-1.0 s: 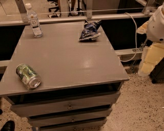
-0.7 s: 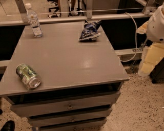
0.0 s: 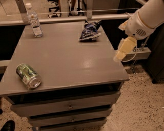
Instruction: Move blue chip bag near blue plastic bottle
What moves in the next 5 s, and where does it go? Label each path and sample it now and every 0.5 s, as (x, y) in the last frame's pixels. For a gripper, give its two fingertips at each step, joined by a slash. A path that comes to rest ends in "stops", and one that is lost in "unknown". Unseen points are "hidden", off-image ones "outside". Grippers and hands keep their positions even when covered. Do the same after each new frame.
blue chip bag: (90, 31) (90, 31) (90, 31) (90, 31) (90, 30) (88, 30) (87, 30) (81, 27) (73, 23) (66, 24) (59, 25)
gripper with yellow fingers: (116, 60)/(119, 28) (101, 50)/(109, 24) (93, 44)/(103, 21) (88, 39)/(99, 21) (87, 36)/(95, 24) (87, 32)/(91, 26) (87, 29)/(89, 27) (81, 26)/(83, 24) (73, 22)/(75, 20) (65, 22)/(67, 19) (58, 23)/(60, 20)

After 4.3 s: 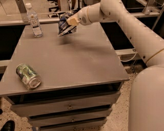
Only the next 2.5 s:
blue chip bag: (68, 23) (61, 24) (54, 26) (50, 27) (53, 29) (56, 30)
gripper with yellow fingers: (67, 21)/(69, 19) (60, 22)/(62, 20) (53, 23)/(55, 21) (48, 25)/(52, 21) (48, 30)/(55, 21) (47, 35)/(58, 21)

